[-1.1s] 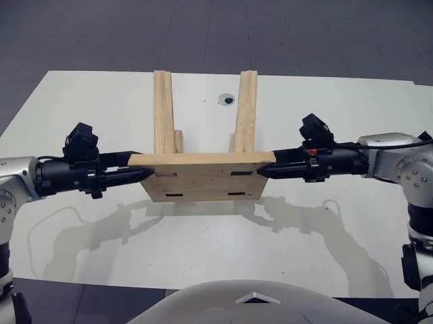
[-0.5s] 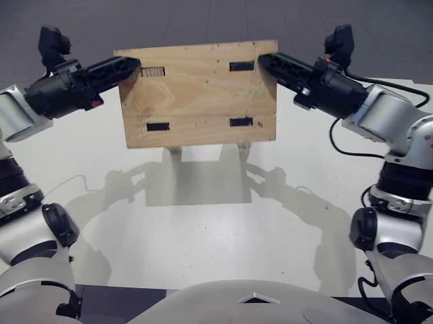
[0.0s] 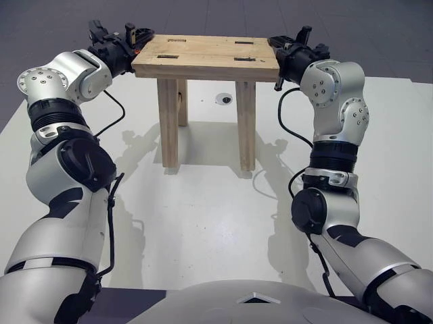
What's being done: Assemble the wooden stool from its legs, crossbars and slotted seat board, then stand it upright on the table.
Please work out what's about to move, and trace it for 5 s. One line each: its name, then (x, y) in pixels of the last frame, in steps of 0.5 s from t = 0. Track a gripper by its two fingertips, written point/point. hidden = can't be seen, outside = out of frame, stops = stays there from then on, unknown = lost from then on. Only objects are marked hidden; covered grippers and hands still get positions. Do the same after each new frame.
wooden stool: (206, 85) (200, 92) (212, 99) (203, 96) stops
left gripper: (154, 32)/(150, 43) (151, 31)/(144, 50) (160, 26)/(135, 34) (116, 31)/(72, 41) (54, 44)/(9, 61) (77, 77)/(35, 103) (74, 84)/(32, 108) (79, 87)/(38, 112) (84, 90)/(43, 115) (92, 87)/(51, 111) (100, 85)/(58, 107)
right gripper: (268, 39)/(270, 51) (260, 43)/(265, 60) (270, 28)/(279, 70) (295, 33)/(338, 52) (358, 10)/(421, 26) (344, 49)/(397, 54) (341, 56)/(393, 57) (336, 55)/(387, 56) (331, 54)/(381, 54) (337, 61)/(387, 62) (344, 62)/(395, 65)

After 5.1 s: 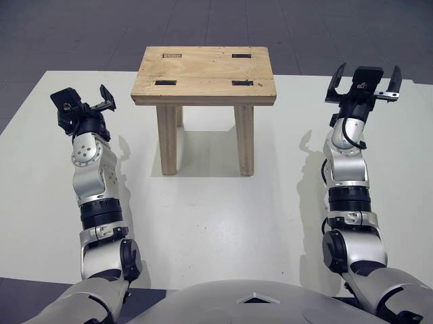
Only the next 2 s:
left gripper: (101, 84)/(59, 107) (103, 81)/(59, 103) (105, 78)/(62, 100) (108, 78)/(65, 99) (108, 78)/(66, 100)
right gripper: (346, 62)/(397, 65) (344, 61)/(395, 64) (342, 59)/(392, 62) (340, 56)/(390, 58) (339, 53)/(389, 55)

